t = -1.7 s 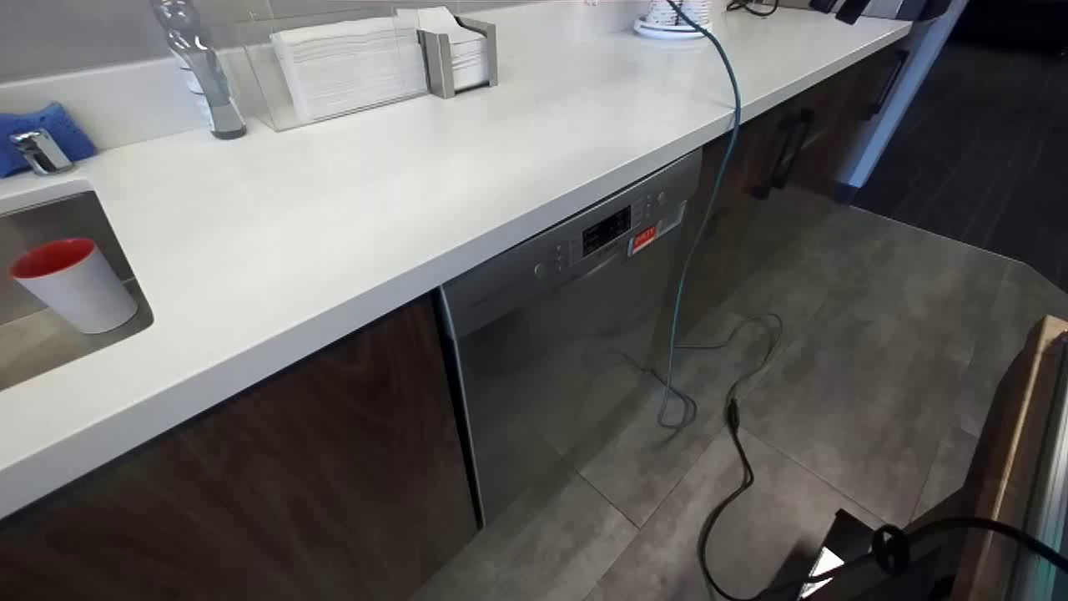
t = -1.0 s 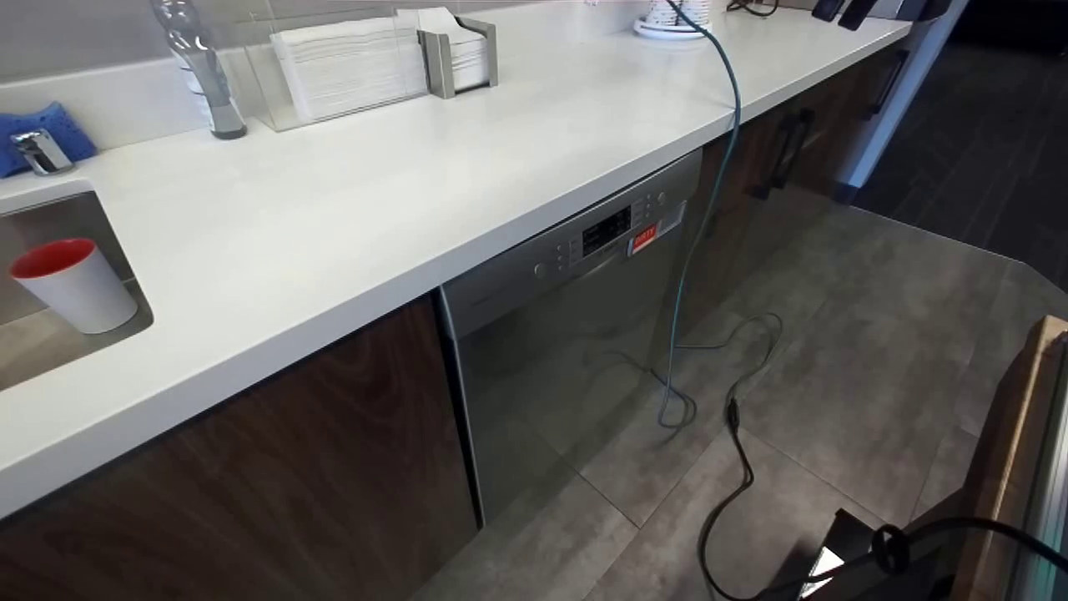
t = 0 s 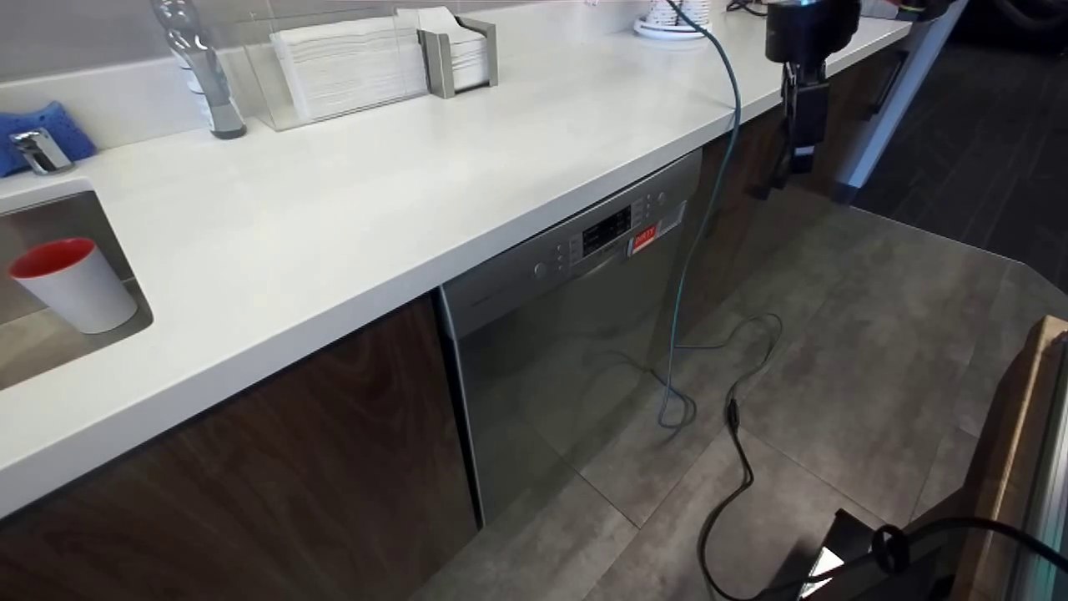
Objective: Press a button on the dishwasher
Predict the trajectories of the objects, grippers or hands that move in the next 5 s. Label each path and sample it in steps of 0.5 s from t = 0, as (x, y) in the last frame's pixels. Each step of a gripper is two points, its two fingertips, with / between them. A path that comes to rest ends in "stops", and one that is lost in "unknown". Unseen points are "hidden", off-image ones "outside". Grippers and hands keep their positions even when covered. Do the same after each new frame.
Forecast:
gripper: (791, 135)/(797, 169) (783, 138)/(802, 175) (768, 144)/(791, 181) (732, 174)/(764, 211) (705, 193)/(740, 232) (697, 192)/(731, 232) (688, 210)/(723, 250) (674, 212)/(711, 253) (675, 206)/(696, 231) (673, 218)/(675, 219) (668, 211)/(669, 212)

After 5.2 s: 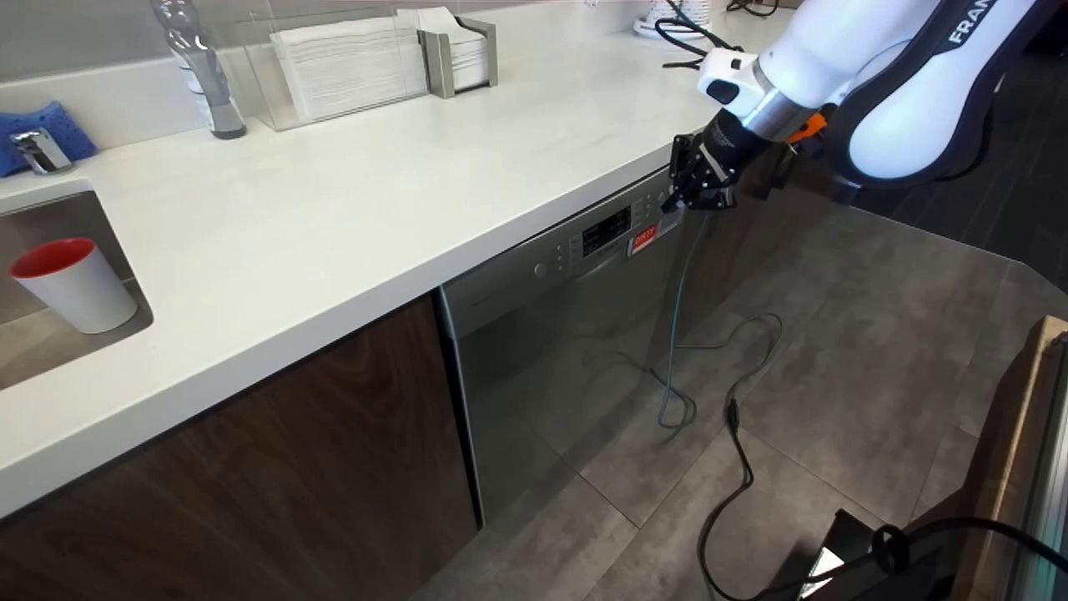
gripper: (665, 209)/(665, 210) (657, 209)/(657, 209) (651, 209)/(651, 210) (646, 208)/(646, 209) stops

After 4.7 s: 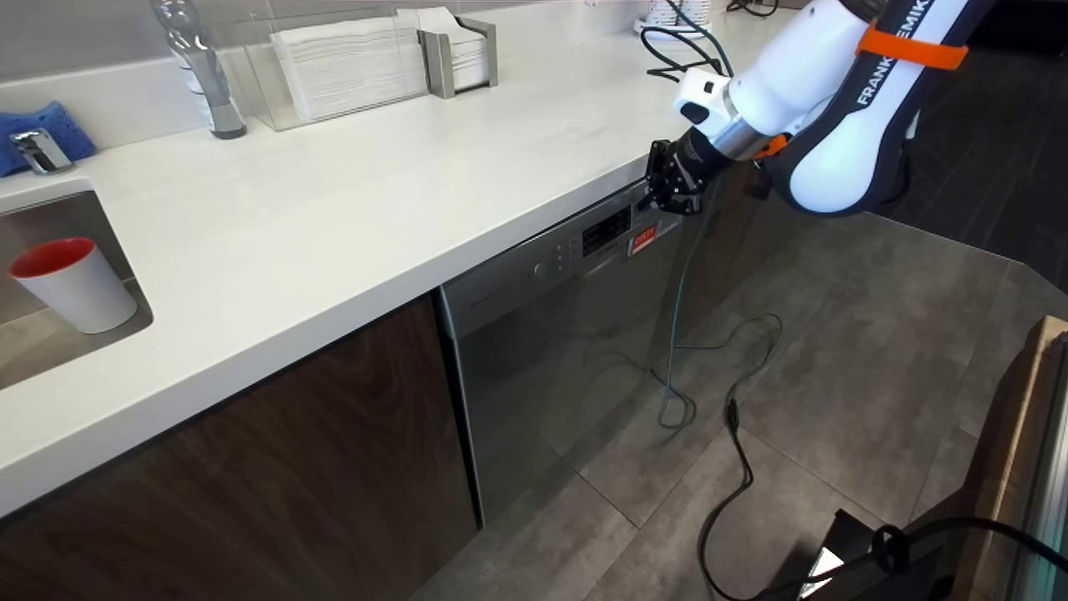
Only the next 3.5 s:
gripper: (640, 207)/(640, 208) (639, 207)/(639, 208) (638, 207)/(638, 208) (638, 207)/(638, 208) (639, 207)/(639, 208) (644, 206)/(644, 207) (651, 208)/(659, 221) (664, 190)/(691, 225)

